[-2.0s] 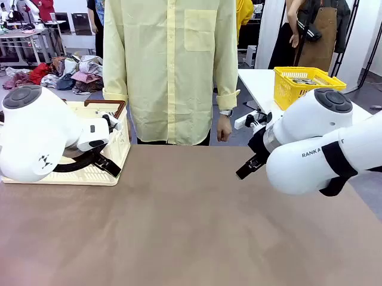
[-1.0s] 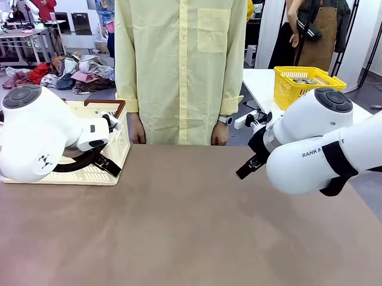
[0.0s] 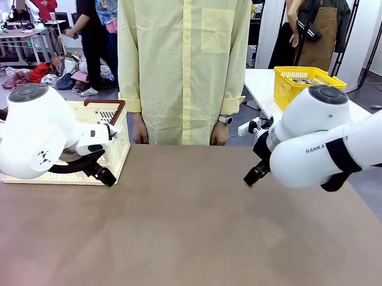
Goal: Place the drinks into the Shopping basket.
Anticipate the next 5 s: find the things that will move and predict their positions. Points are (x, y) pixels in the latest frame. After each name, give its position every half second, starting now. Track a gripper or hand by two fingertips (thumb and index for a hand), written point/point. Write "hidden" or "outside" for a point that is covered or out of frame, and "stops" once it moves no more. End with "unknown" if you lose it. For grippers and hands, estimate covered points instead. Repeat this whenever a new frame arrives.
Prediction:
green soda can: (306, 94) hidden (306, 94) (306, 94) (306, 94) (306, 94) (306, 94) (307, 78) (310, 58) (300, 48) (245, 82)
hand on the left: (146, 142)/(142, 144) (147, 142)/(142, 144) (147, 142)/(143, 144) (149, 142)/(144, 144) (154, 143)/(149, 145) (180, 144)/(175, 148) (192, 145)/(187, 150) (188, 144)/(184, 149) (186, 144)/(182, 148) (179, 143)/(174, 147) (156, 142)/(152, 144)
hand on the right: (211, 144)/(215, 145) (213, 144)/(217, 145) (213, 144)/(217, 145) (216, 143)/(219, 145) (225, 140)/(227, 142) (234, 111)/(238, 114) (301, 66)/(307, 66) (302, 67)/(312, 64) (300, 55)/(312, 49) (294, 43)/(299, 50) (240, 80)/(244, 97)
robot's left gripper: (110, 187)/(91, 174) (99, 201)/(90, 193) (16, 123)/(18, 141) outside outside outside outside outside outside stops
robot's right gripper: (268, 170)/(248, 183) (279, 193)/(260, 199) (334, 125)/(323, 96) (344, 81)/(352, 44) (338, 82)/(348, 46) (340, 81)/(350, 45) (340, 81)/(350, 45) (352, 91)/(361, 54) (370, 129)/(377, 91) stops

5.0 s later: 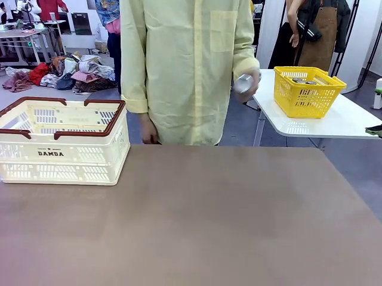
green soda can: (245, 82) (183, 169) (167, 192) stops
hand on the left: (156, 142)/(152, 144) (134, 126)/(133, 129) outside outside outside (136, 127)/(134, 130) (145, 135)/(143, 137) (156, 136)/(154, 139) (159, 137)/(156, 140) (158, 136)/(155, 139) (157, 135)/(153, 138)
hand on the right: (240, 80)/(244, 97) (178, 159)/(193, 172) (161, 186)/(178, 195) (160, 181)/(180, 194) (165, 174)/(186, 188) (181, 159)/(200, 170) (225, 139)/(229, 140) (228, 141)/(232, 142) (226, 144)/(230, 145) (229, 143)/(233, 145) (221, 142)/(225, 144)
robot's left gripper: outside outside outside outside outside (1, 72)/(8, 103) (44, 112)/(39, 127) (35, 105)/(31, 122) (76, 122)/(55, 129) (147, 183)/(115, 173) (153, 191)/(121, 180)

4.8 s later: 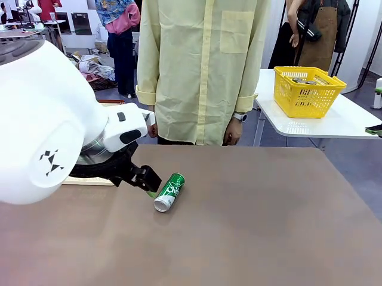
green soda can: (169, 192) (169, 192) (169, 192) (169, 192) (169, 192) (169, 192) (170, 193) (171, 193) (171, 192) (163, 170) (86, 146)
green soda can: (296, 93) (296, 93) (296, 93) (296, 93) (296, 93) (296, 93) (296, 93) (296, 93) (299, 63) (307, 53) (244, 108)
hand on the left: (157, 135)/(153, 138) outside outside outside outside outside outside outside outside outside (150, 139)/(146, 141)
hand on the right: (224, 142)/(229, 144) (215, 141)/(220, 144) (214, 142)/(218, 144) outside outside outside (272, 73)/(280, 69) (294, 80)/(304, 79) (292, 58)/(300, 60) (295, 52)/(308, 43) (237, 98)/(250, 101)
robot's left gripper: (154, 194)/(122, 183) (166, 197)/(133, 185) (189, 208)/(160, 195) (185, 193)/(161, 180) (187, 196)/(163, 183) (183, 201)/(160, 189) (182, 205)/(160, 192) (177, 204)/(162, 195) (176, 203)/(162, 195) (168, 182)/(153, 173) (74, 150)/(60, 139)

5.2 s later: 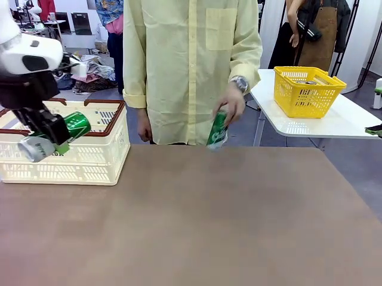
green soda can: (55, 136) (70, 137) (79, 100) (78, 110) (76, 120) (79, 117) (80, 137) (79, 142) (79, 147) (79, 151) (80, 154)
green soda can: (219, 130) (199, 169) (199, 177) stops
hand on the left: (150, 139)/(146, 141) (142, 134)/(140, 137) (142, 134)/(140, 137) (146, 137)/(143, 139) (150, 139)/(146, 142) (151, 138)/(147, 140) (150, 136)/(146, 139) (150, 138)/(146, 140) (150, 139)/(146, 142) (154, 141)/(150, 143) (161, 142)/(156, 144)
hand on the right: (214, 116)/(226, 125) (193, 150)/(201, 166) (195, 157)/(201, 176) (213, 147)/(218, 157) (231, 138)/(235, 138) (220, 137)/(225, 139) (220, 138)/(224, 140) (219, 140)/(223, 142) (217, 141)/(221, 144) (222, 142)/(226, 144) (230, 142)/(234, 145)
robot's left gripper: (63, 151)/(48, 142) (75, 149)/(61, 139) (87, 108)/(70, 105) (88, 112)/(73, 109) (84, 128)/(69, 125) (86, 125)/(71, 123) (88, 142)/(74, 140) (86, 150)/(72, 149) (88, 152)/(74, 151) (91, 147)/(68, 146) (89, 131)/(67, 131)

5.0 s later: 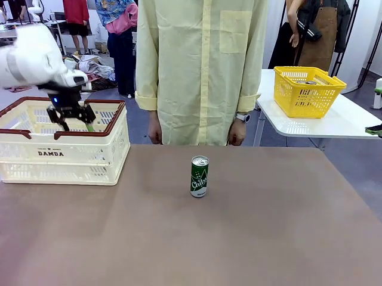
blue drink can: (309, 97) (309, 97) (309, 97) (309, 97) (309, 97) (309, 97) (309, 97) (309, 97) (309, 97) (310, 92) (313, 68)
hand on the left: (161, 142)/(156, 144) (163, 142)/(159, 144) (161, 139)/(158, 142) (156, 138)/(152, 141) (152, 139)/(147, 141) (158, 140)/(153, 143) (165, 142)/(160, 145) (181, 143)/(176, 147) (186, 143)/(180, 148) (180, 142)/(175, 146) (174, 142)/(169, 146)
hand on the right: (230, 142)/(234, 145) (231, 144)/(235, 145) (229, 142)/(233, 145) (224, 142)/(228, 144) (219, 142)/(223, 144) (224, 138)/(227, 140) (228, 134)/(231, 137) outside (260, 86)/(267, 88) (305, 73)/(314, 76) (309, 56)/(320, 54)
robot's left gripper: (89, 131)/(67, 131) (57, 77)/(38, 93) outside outside outside outside outside outside (123, 123)/(87, 141) (169, 142)/(133, 155) (181, 144)/(144, 154)

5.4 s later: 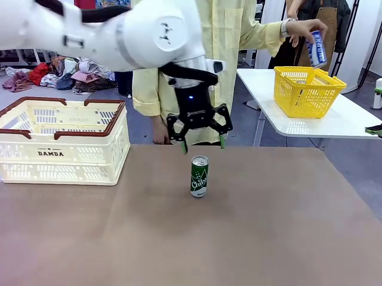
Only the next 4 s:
blue drink can: (316, 49) (286, 82) (255, 115) (247, 144) (245, 171) (244, 193) stops
hand on the left: (169, 142)/(164, 145) (160, 141)/(156, 144) (152, 140)/(148, 143) (147, 135)/(144, 138) (143, 130)/(141, 132) (141, 126)/(139, 129) (143, 131)/(141, 134) (147, 137)/(146, 140) outside
hand on the right: (312, 42)/(324, 36) (279, 74)/(290, 69) (246, 107)/(256, 102) (236, 137)/(250, 133) (233, 167)/(252, 164) (229, 189)/(253, 188) (226, 173)/(251, 176) (227, 137)/(231, 139) (229, 142)/(233, 144)
robot's left gripper: (221, 147)/(187, 152) (214, 128)/(184, 135) (161, 89)/(131, 103) (45, 65)/(23, 88) (51, 66)/(30, 90) (89, 68)/(64, 93) (97, 76)/(70, 99) (110, 75)/(82, 98) (188, 117)/(157, 132)

